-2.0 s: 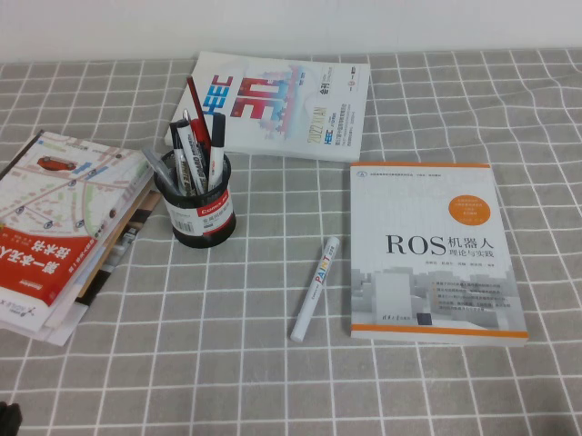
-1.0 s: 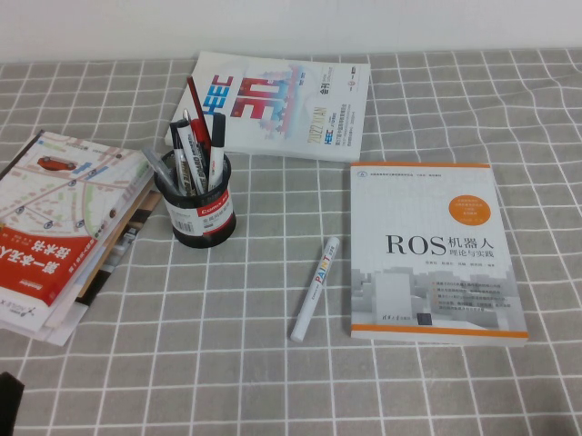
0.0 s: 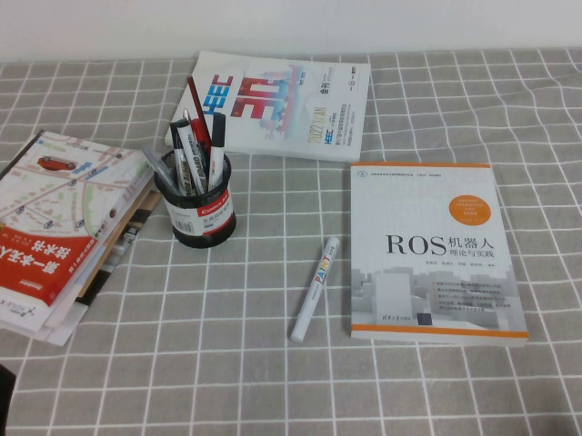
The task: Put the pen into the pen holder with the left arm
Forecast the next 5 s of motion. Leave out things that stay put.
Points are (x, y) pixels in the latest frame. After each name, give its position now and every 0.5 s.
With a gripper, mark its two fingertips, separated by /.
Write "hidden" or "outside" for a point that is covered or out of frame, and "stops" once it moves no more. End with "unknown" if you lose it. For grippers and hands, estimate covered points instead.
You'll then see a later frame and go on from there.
white paint marker pen: (316, 288) (316, 288) (316, 288) (316, 288) (316, 288) (315, 288) (312, 287) (321, 267) (300, 194) (195, 107) (174, 115)
robot's left gripper: (2, 372)/(2, 372) (51, 340)/(51, 340) (163, 272)/(163, 272) (311, 280)/(311, 280) (320, 277)/(330, 282) (301, 287)/(324, 298) (301, 296)/(313, 301) (306, 290)/(315, 294) (303, 183)/(313, 187) (198, 128)/(209, 129) (177, 133)/(187, 133)

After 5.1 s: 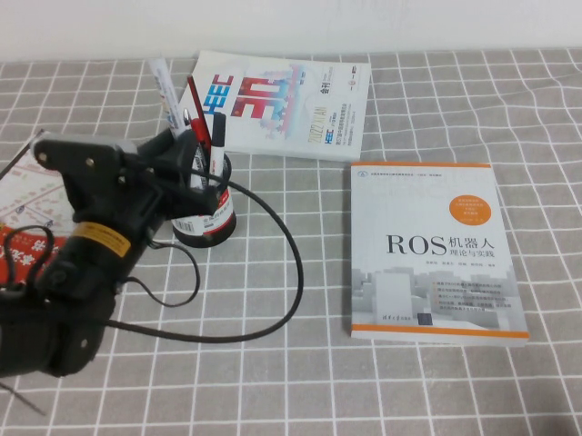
white paint marker pen: (175, 121) (183, 132) (190, 130) (194, 140) (205, 164) stops
robot's left gripper: (181, 136)/(190, 138) (183, 145)/(193, 147) (192, 153)/(201, 154) (187, 146)/(203, 149) (169, 137)/(188, 140) (84, 155)/(84, 155) outside (2, 326)/(2, 326) outside outside outside

